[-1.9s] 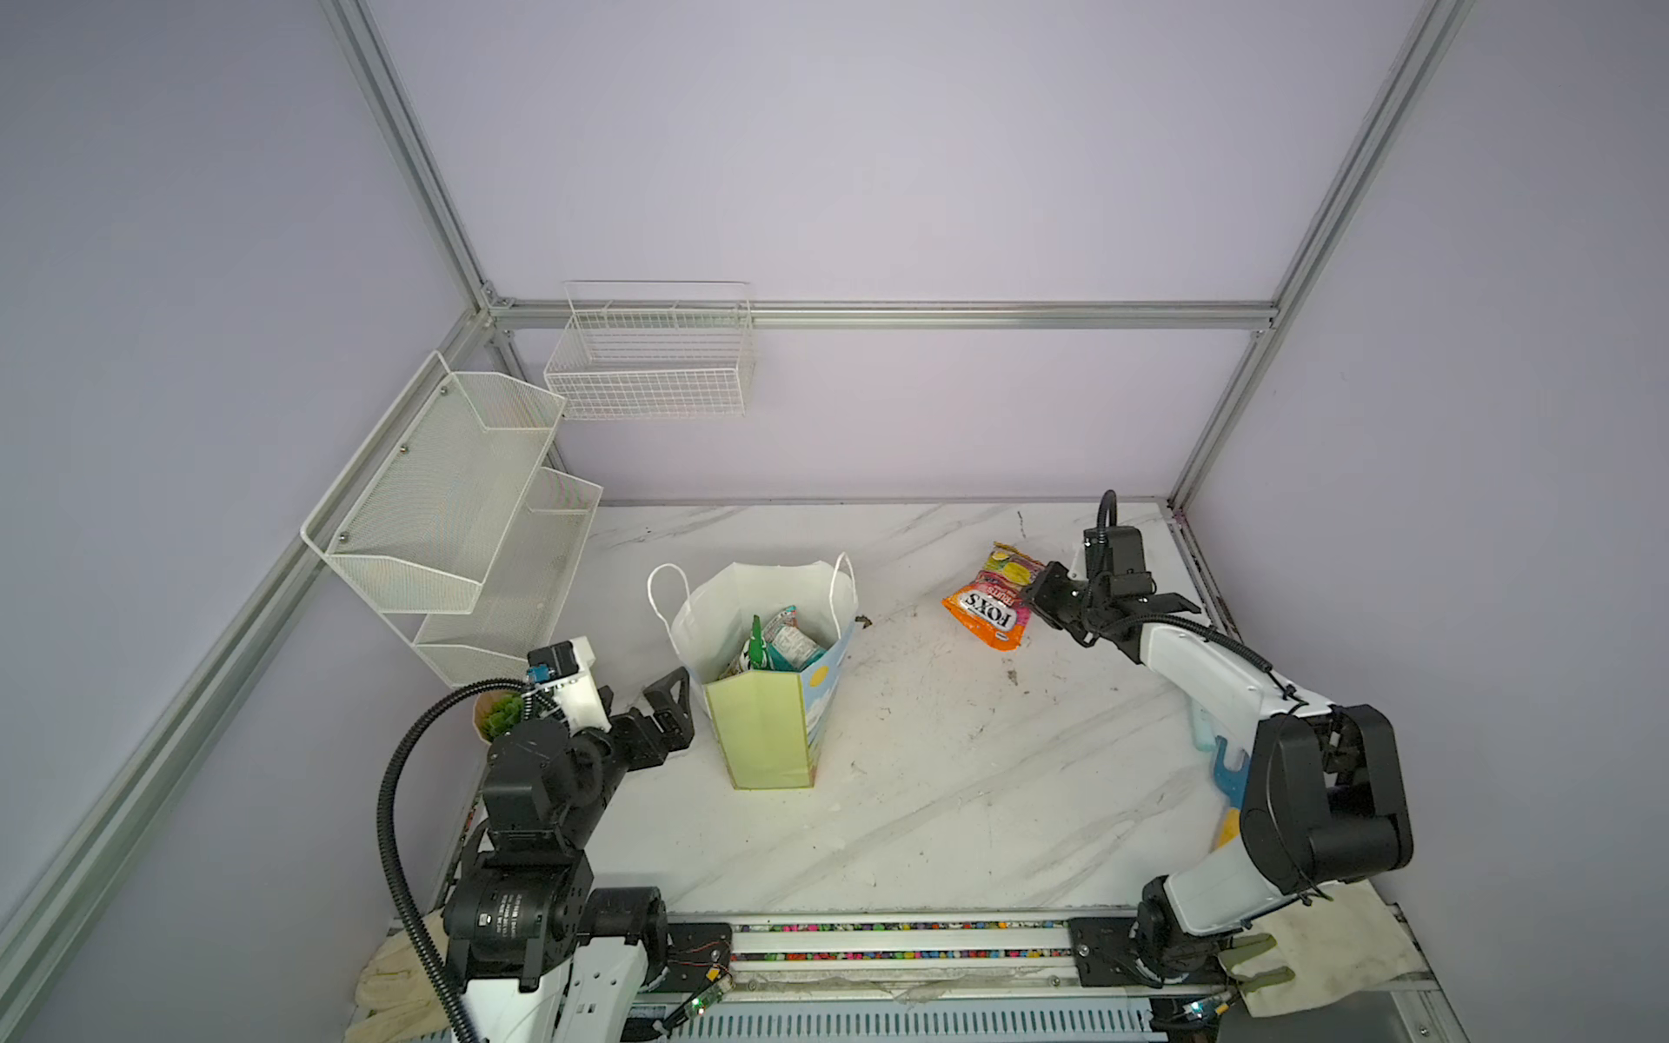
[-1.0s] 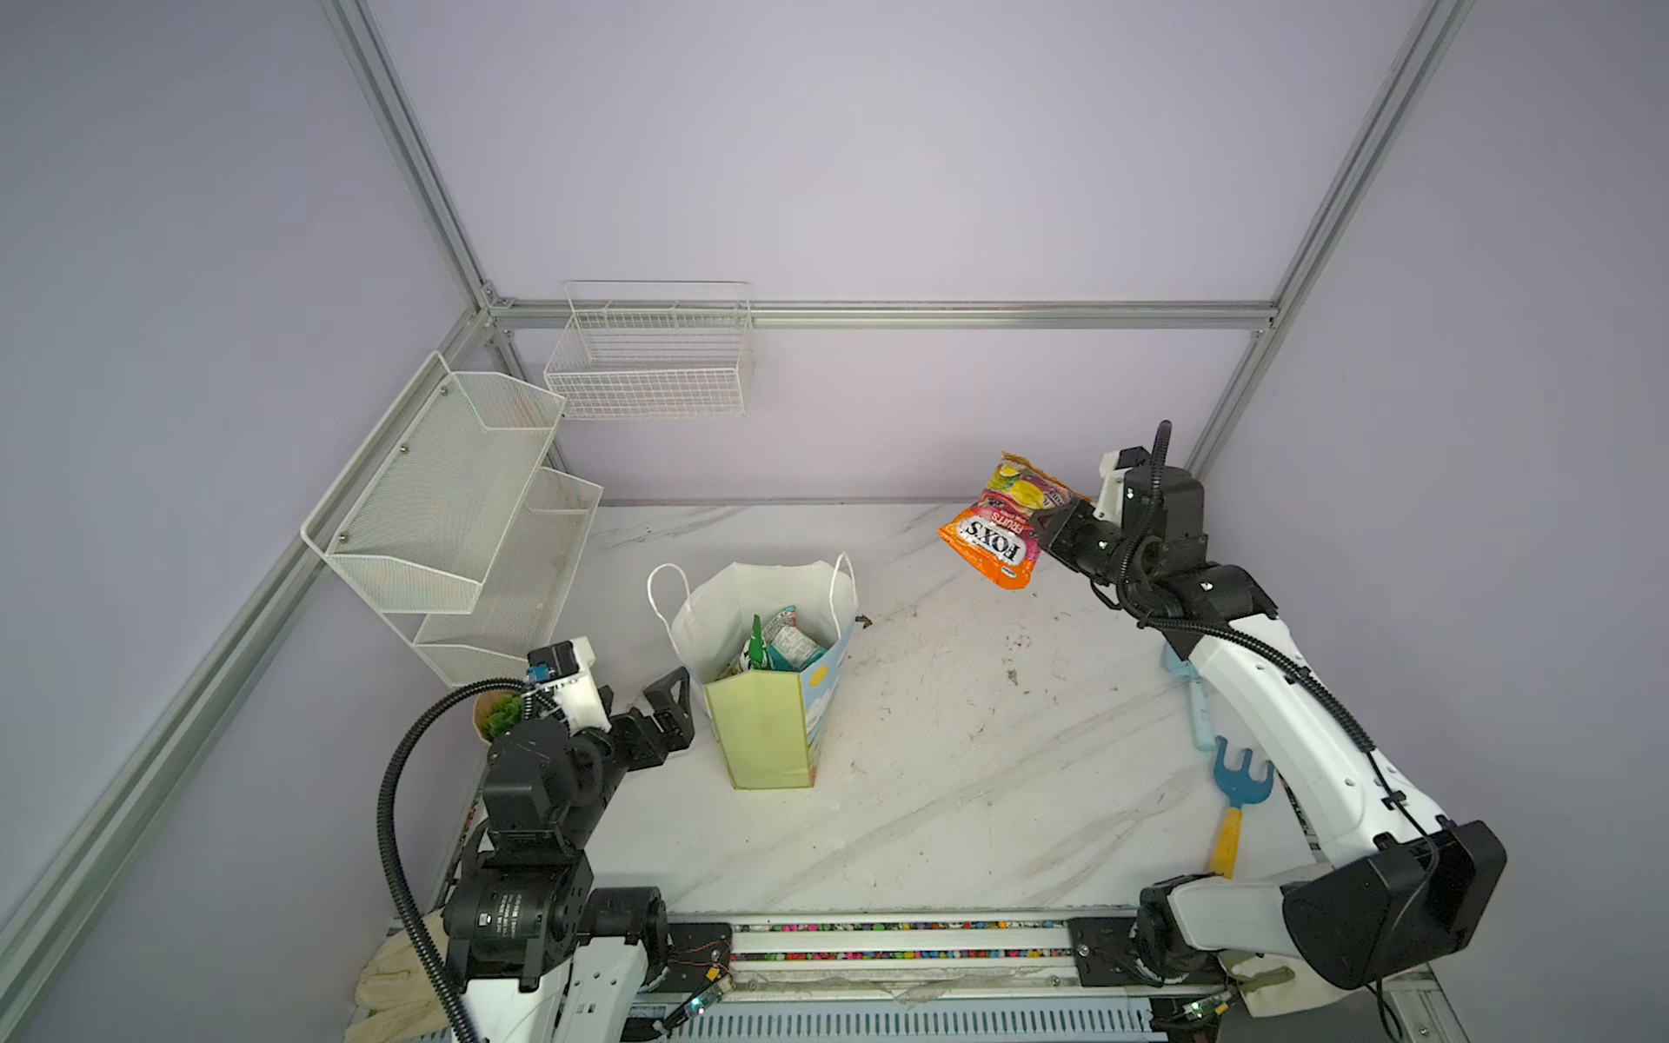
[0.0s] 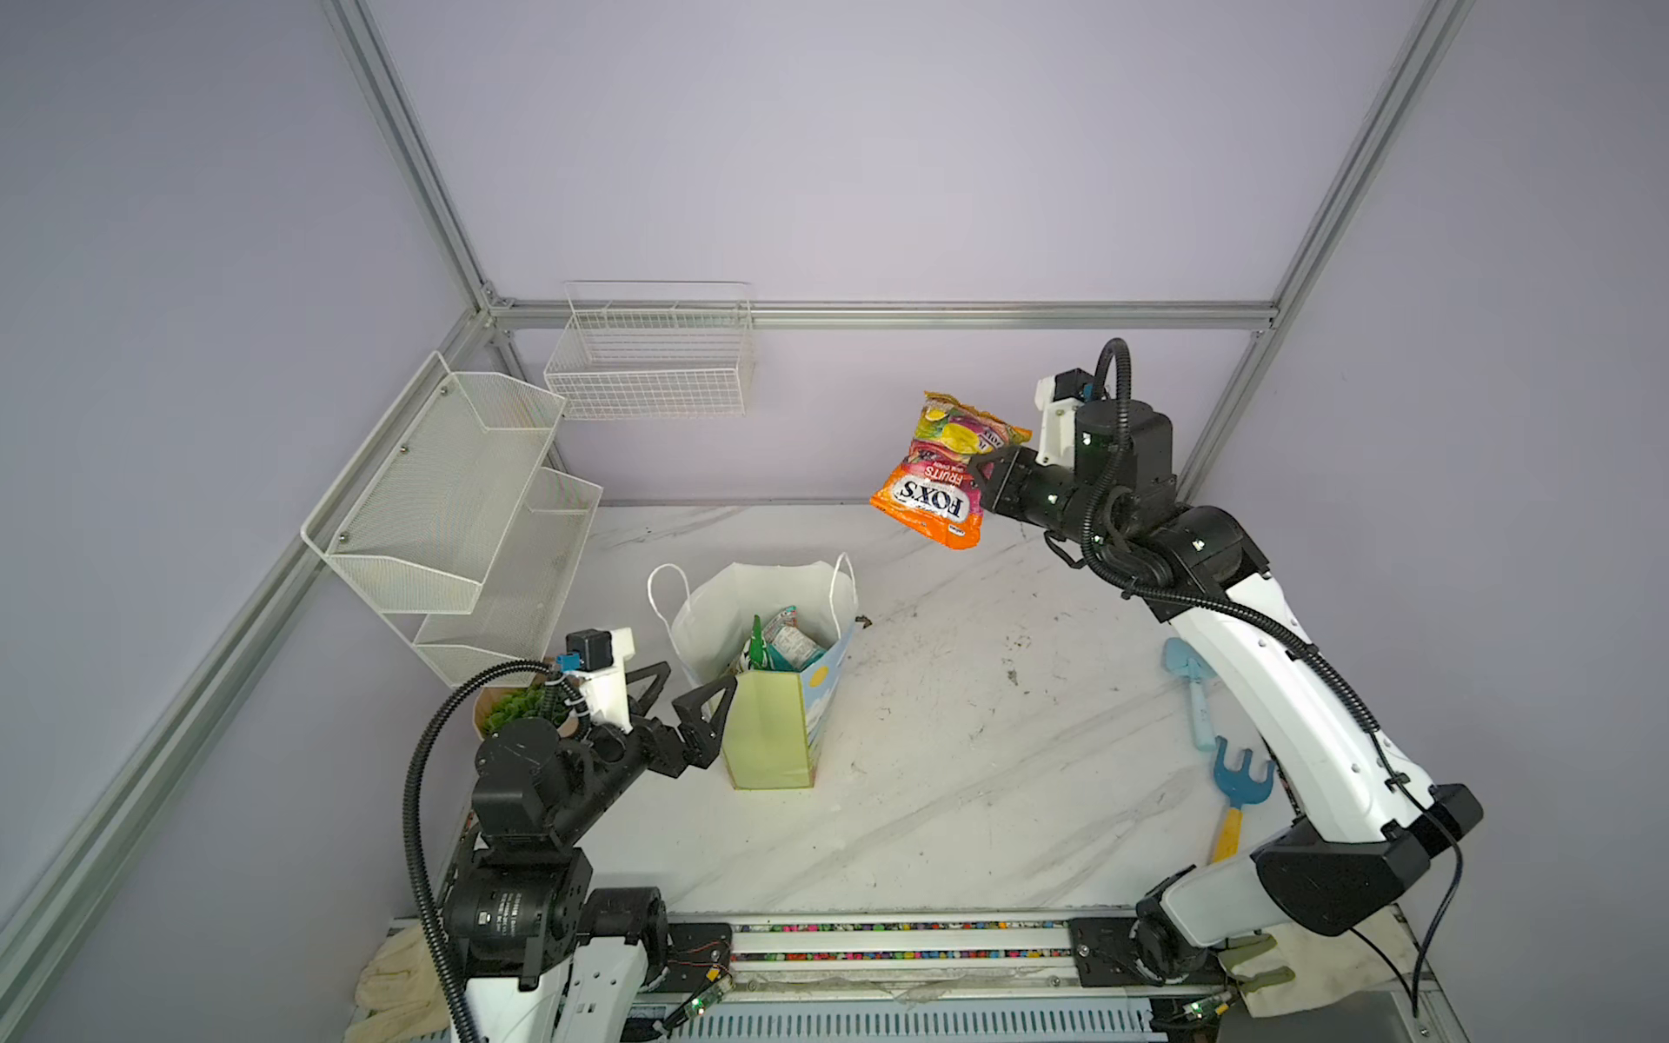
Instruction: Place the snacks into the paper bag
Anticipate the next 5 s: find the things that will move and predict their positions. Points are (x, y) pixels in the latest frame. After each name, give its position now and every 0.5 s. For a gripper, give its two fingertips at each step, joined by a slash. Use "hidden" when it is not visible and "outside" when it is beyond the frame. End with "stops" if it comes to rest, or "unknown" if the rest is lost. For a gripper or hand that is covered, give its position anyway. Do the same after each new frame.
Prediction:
orange Fox's candy packet: (949, 469) (883, 489) (817, 510) (756, 528) (748, 548) (746, 567) (743, 590) (743, 600) (742, 609) stops
robot's left gripper: (670, 665)/(733, 677) (687, 654)/(745, 678) (678, 631)/(742, 664) (674, 631)/(740, 663) (666, 630)/(736, 661) stops
robot's right gripper: (969, 463)/(975, 465) (898, 460)/(906, 460) (815, 500)/(823, 498) (768, 525)/(777, 520) (745, 546)/(753, 541) (747, 557)/(755, 551) (749, 579)/(756, 574) (755, 587)/(763, 582) (751, 592)/(759, 587) (753, 600)/(760, 595) (755, 605)/(762, 601)

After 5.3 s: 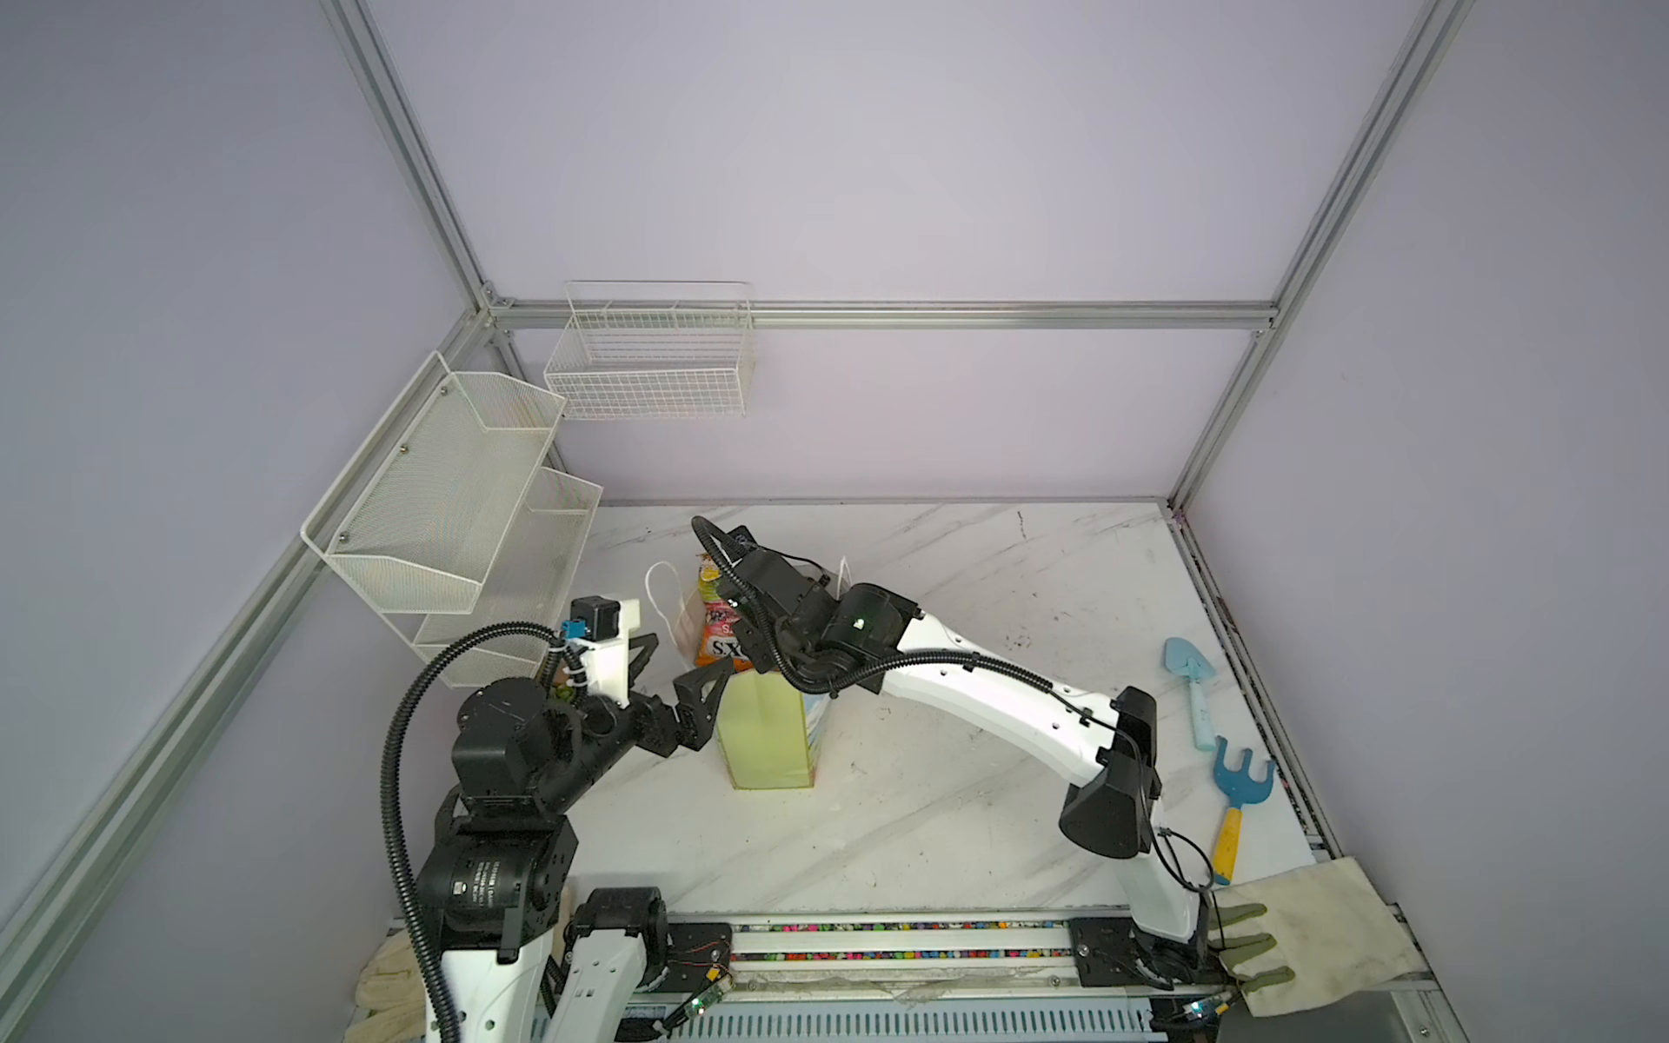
orange Fox's candy packet: (743, 618) (748, 621) (754, 621) (769, 632) stops
robot's left gripper: (659, 638)/(730, 659) (655, 637)/(727, 657) (652, 637)/(724, 655) (651, 637)/(724, 654) (650, 637)/(723, 654) (652, 640)/(724, 657) (650, 640)/(723, 656) (637, 637)/(711, 642) (642, 617)/(705, 614) (662, 601)/(689, 598) (677, 598)/(689, 597)
robot's right gripper: (758, 614)/(765, 610) (763, 625)/(777, 616) (756, 631)/(795, 607) (735, 601)/(784, 578) (740, 628)/(782, 607) (751, 630)/(776, 618) (748, 636)/(778, 620) (741, 567)/(789, 549) (787, 558)/(837, 543) (806, 598)/(854, 585) (812, 582)/(838, 579)

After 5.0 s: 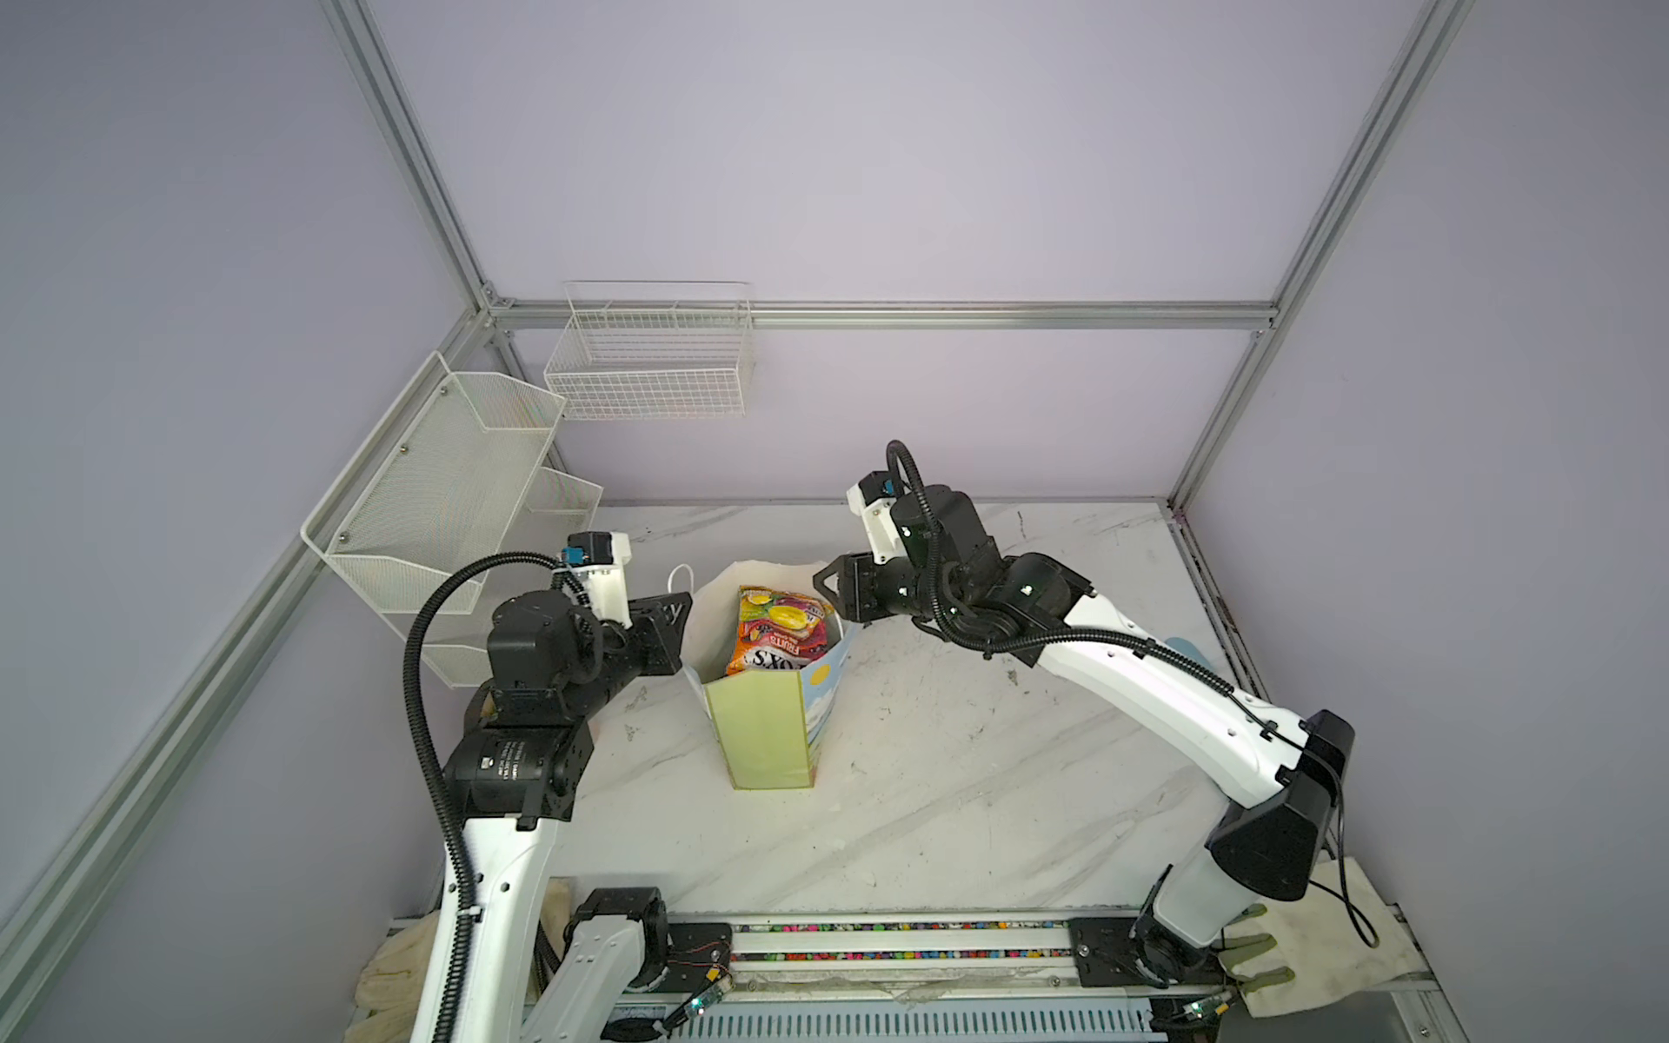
orange Fox's candy packet: (777, 641) (786, 636) (838, 620) (876, 601) (899, 584) stops
green and white paper bag: (767, 670) (778, 664) (832, 646) (871, 627) (893, 610) stops
robot's left gripper: (677, 598)/(689, 597) (699, 583)/(702, 583) (748, 563)/(751, 563) (797, 538)/(800, 538) (820, 518)/(823, 518) (819, 512)/(824, 513) (795, 493)/(838, 495) (755, 477)/(818, 484) (709, 484)/(782, 491) (677, 523)/(753, 526) (644, 570)/(725, 569)
robot's right gripper: (812, 582)/(838, 579) (834, 576)/(836, 576) (879, 543)/(881, 543) (931, 528)/(933, 528) (961, 512)/(963, 513) (966, 507)/(972, 509) (954, 501)/(990, 510) (968, 500)/(1023, 512) (1027, 490)/(1092, 505) (1051, 520)/(1117, 535) (1089, 565)/(1155, 585)

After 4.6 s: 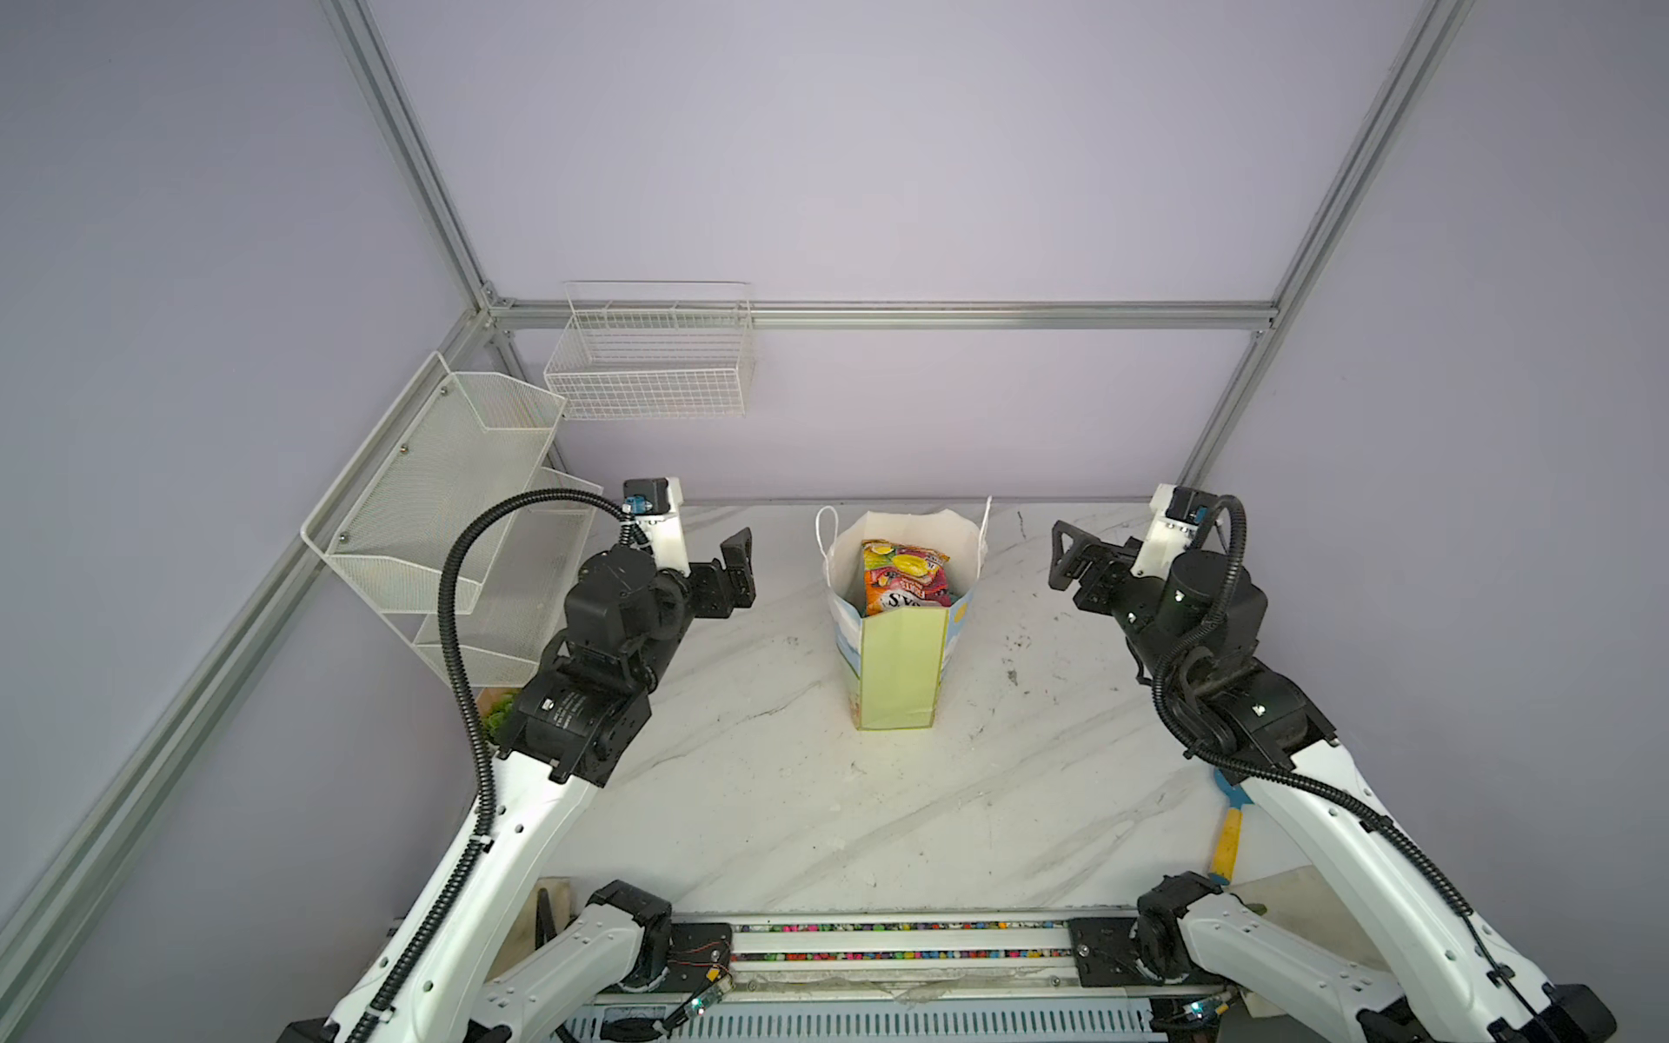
robot's left gripper: (669, 532)/(746, 533) (639, 575)/(722, 573) (630, 621)/(712, 617) (626, 642)/(706, 634) (628, 656)/(708, 647) (642, 678)/(719, 674) (638, 679)/(715, 673) (638, 680)/(714, 673) (631, 667)/(707, 654) (610, 694)/(684, 673) (607, 690)/(680, 665)
robot's right gripper: (1059, 526)/(1127, 542) (1094, 565)/(1160, 587) (1114, 591)/(1179, 617) (1112, 611)/(1177, 637) (1112, 628)/(1176, 655) (1111, 634)/(1180, 659) (1105, 650)/(1176, 672) (1093, 657)/(1163, 679) (1098, 643)/(1166, 669) (1092, 636)/(1160, 662) (1091, 627)/(1160, 653)

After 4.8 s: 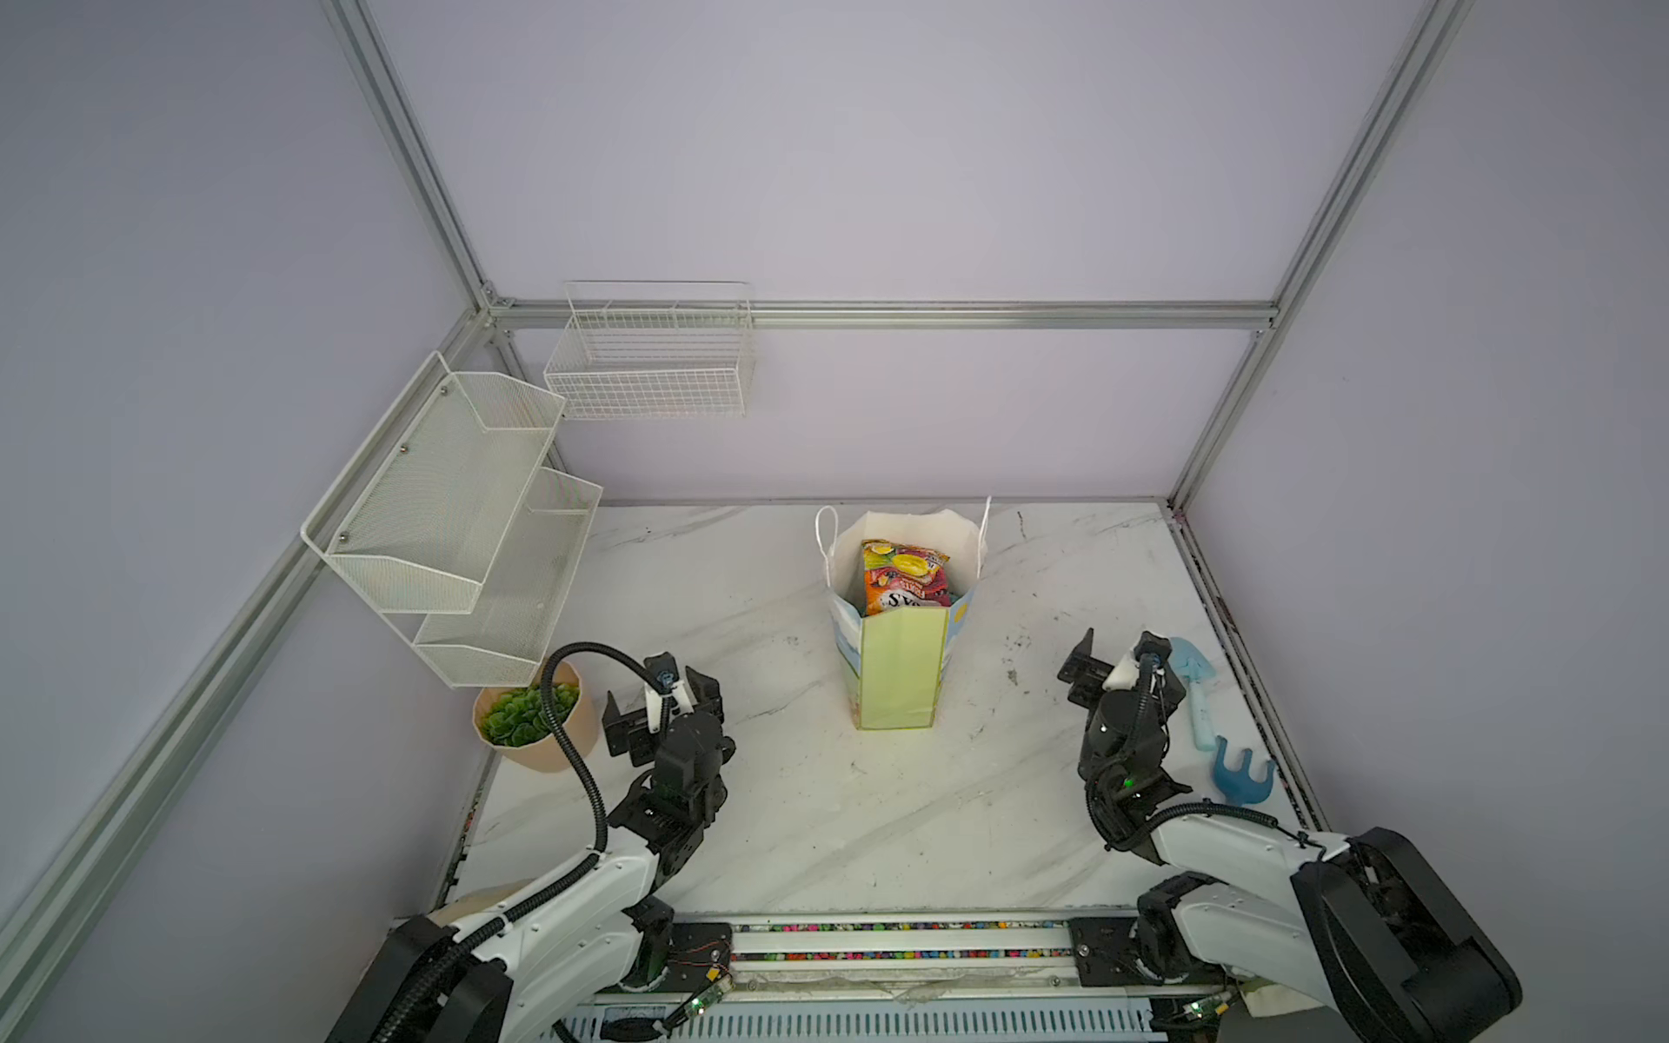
robot's left gripper: (610, 691)/(683, 668) (605, 686)/(677, 660) (611, 677)/(682, 651) (608, 669)/(678, 643) (598, 672)/(666, 644) (625, 658)/(695, 644) (630, 656)/(699, 647) (629, 654)/(698, 645) (638, 658)/(707, 654) (626, 637)/(693, 632) (636, 642)/(701, 638)
robot's right gripper: (1091, 632)/(1160, 657) (1092, 626)/(1161, 652) (1088, 627)/(1156, 651) (1077, 634)/(1145, 653) (1089, 643)/(1153, 663) (1063, 642)/(1128, 653) (1051, 640)/(1116, 646) (1069, 633)/(1133, 645) (1066, 634)/(1130, 645) (1076, 593)/(1138, 609) (1075, 594)/(1137, 610)

